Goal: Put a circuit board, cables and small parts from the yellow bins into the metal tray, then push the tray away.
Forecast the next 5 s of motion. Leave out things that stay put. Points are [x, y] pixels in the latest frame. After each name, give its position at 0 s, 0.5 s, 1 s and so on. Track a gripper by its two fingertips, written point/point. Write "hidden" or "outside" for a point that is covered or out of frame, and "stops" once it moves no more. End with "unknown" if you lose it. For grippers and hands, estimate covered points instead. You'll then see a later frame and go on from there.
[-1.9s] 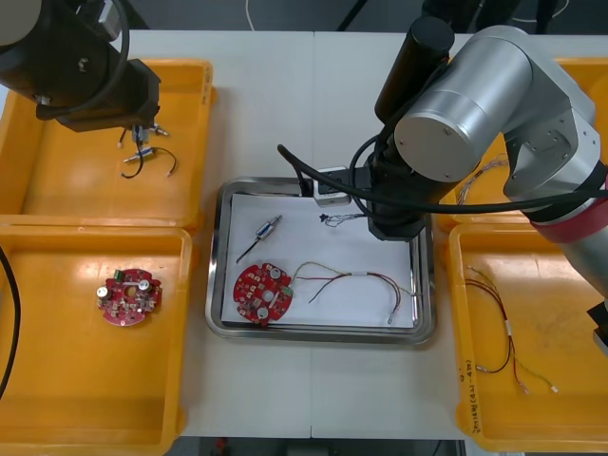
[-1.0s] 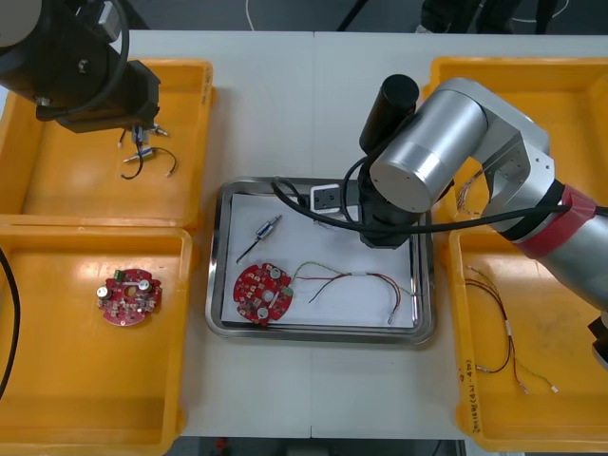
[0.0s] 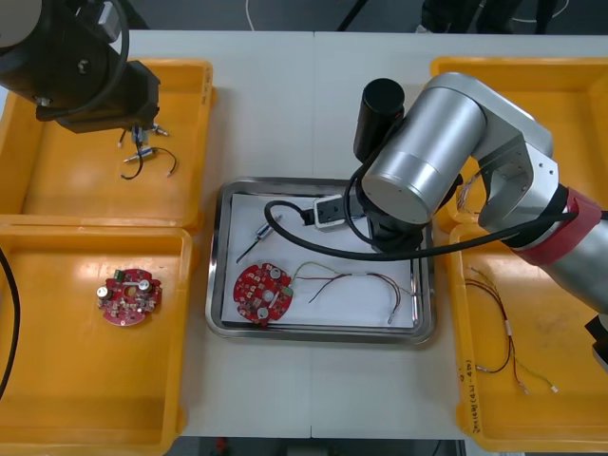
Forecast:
small silver solenoid with black wire: [136, 146] [138, 147] [157, 158] [196, 185] [240, 216] [267, 232] [281, 238] stops
robot's left gripper: [147, 127]/[137, 128] [148, 127]/[138, 129] [164, 132]/[154, 133] [215, 168]/[205, 167] [262, 206]/[252, 203] [291, 216]/[282, 213] [297, 227]/[289, 225] [309, 231]/[281, 225] [311, 224]/[282, 217] [281, 191]/[249, 189] [231, 170]/[197, 169]
robot's right gripper: [383, 242]/[379, 212] [393, 211]/[392, 177] [403, 177]/[416, 146] [484, 179]/[506, 153] [557, 194]/[586, 176] [583, 228]/outside [594, 249]/outside [593, 266]/outside [592, 269]/outside [587, 269]/outside [585, 268]/outside

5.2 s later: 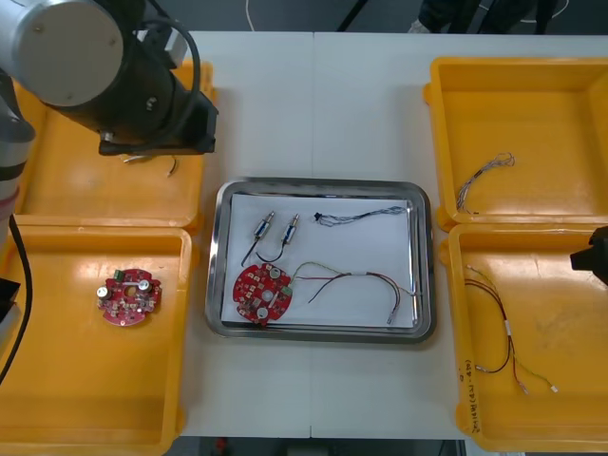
robot's left gripper: [210, 149]/[175, 150] [146, 154]/[112, 159] [95, 180]/[60, 183] [55, 207]/[19, 211] [42, 234]/[5, 236] [41, 239]/[4, 242] stops
robot's right gripper: [572, 263]/[606, 262] [506, 238]/[537, 228] [441, 243]/[466, 225] [398, 270]/[417, 244] [375, 288]/[385, 255] [351, 322]/[356, 286] [323, 344]/[327, 309] [317, 355]/[319, 321] [317, 356]/[318, 322] [318, 357]/[319, 324] [314, 353]/[315, 325]

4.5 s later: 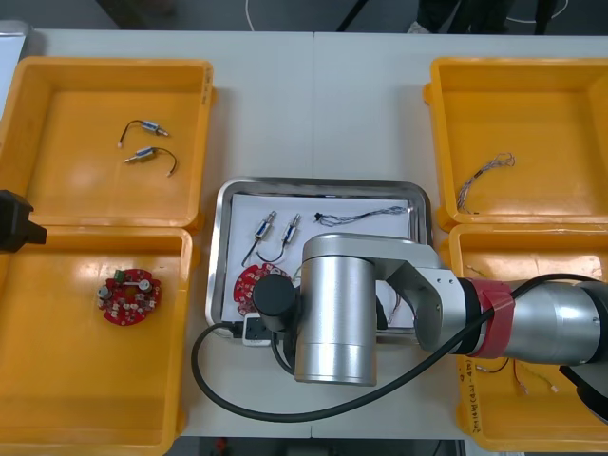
grey wire bundle: [359, 216] [359, 217] [359, 215] [359, 199] [359, 181] [360, 163] [362, 144] [362, 121] [357, 106] [356, 93] [354, 81]
small silver solenoid with black wire: [284, 238] [284, 238] [284, 236] [284, 222] [286, 203] [288, 183] [290, 161] [292, 139] [287, 123] [285, 110] [286, 98]
small silver solenoid with black wire: [260, 235] [260, 235] [260, 233] [260, 218] [262, 199] [266, 179] [268, 157] [271, 136] [267, 121] [265, 107] [266, 95]
metal tray with white liner: [321, 260] [321, 261] [320, 258] [320, 243] [322, 221] [324, 199] [324, 177] [325, 154] [321, 136] [320, 122] [320, 110]
round red circuit board: [262, 294] [262, 294] [262, 291] [264, 276] [266, 254] [268, 232] [269, 207] [272, 183] [267, 166] [265, 150] [267, 139]
red, black and yellow cable: [353, 286] [353, 286] [353, 284] [354, 267] [355, 246] [356, 225] [357, 202] [358, 178] [354, 160] [353, 145] [352, 133]
robot's right gripper: [318, 357]/[319, 324] [314, 353]/[315, 325] [314, 340]/[314, 331] [314, 320]/[314, 311] [317, 297]/[317, 289] [319, 271]/[320, 263] [317, 246]/[318, 239] [323, 220]/[323, 213] [320, 196]/[320, 189] [319, 184]/[319, 177] [316, 168]/[317, 161]

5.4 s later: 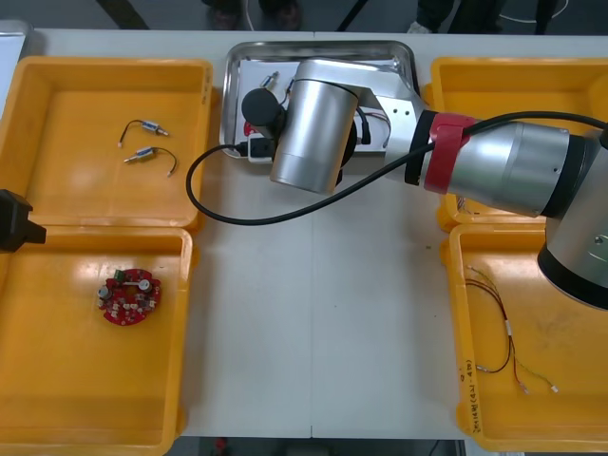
robot's right gripper: [318, 158]/[318, 152] [323, 154]/[324, 147] [321, 163]/[322, 141] [327, 170]/[327, 141] [330, 171]/[332, 138] [334, 167]/[345, 132] [393, 161]/[417, 137] [501, 167]/[532, 153] [569, 208]/[603, 204] [574, 232]/[604, 232] [598, 258]/outside

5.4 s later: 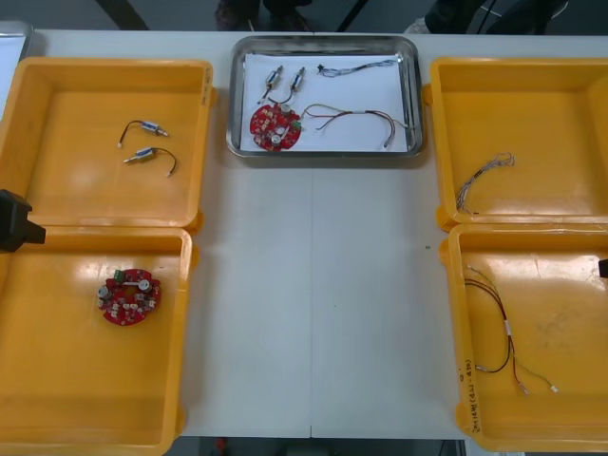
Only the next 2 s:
robot's right gripper: [599, 270]/outside outside outside stops

